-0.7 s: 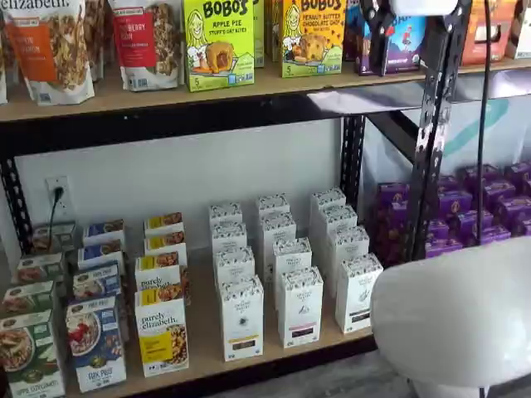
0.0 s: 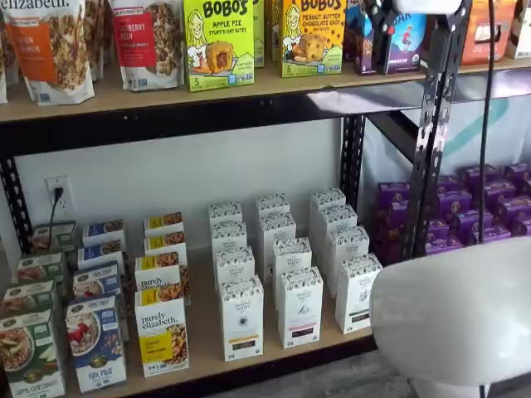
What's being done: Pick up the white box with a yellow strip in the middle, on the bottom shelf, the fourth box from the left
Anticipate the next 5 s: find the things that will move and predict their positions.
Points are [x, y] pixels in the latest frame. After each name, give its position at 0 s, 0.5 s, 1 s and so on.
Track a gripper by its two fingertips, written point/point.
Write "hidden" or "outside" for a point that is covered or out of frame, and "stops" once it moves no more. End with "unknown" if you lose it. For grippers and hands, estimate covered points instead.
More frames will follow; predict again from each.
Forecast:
gripper: [382, 65]/[434, 65] [368, 92]/[420, 86] [353, 125]/[404, 115] [336, 141]/[386, 128] [312, 156]/[361, 152] [301, 180]/[348, 173] [285, 217]/[329, 209] [272, 250]/[314, 242] [266, 267]/[306, 260] [267, 277]/[305, 270] [259, 277]/[296, 270]

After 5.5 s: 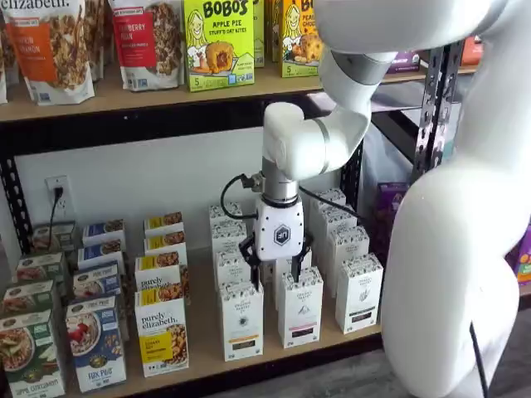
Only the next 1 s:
gripper: [258, 282]/[294, 275] [258, 290]/[292, 284] [255, 293]/[287, 287]

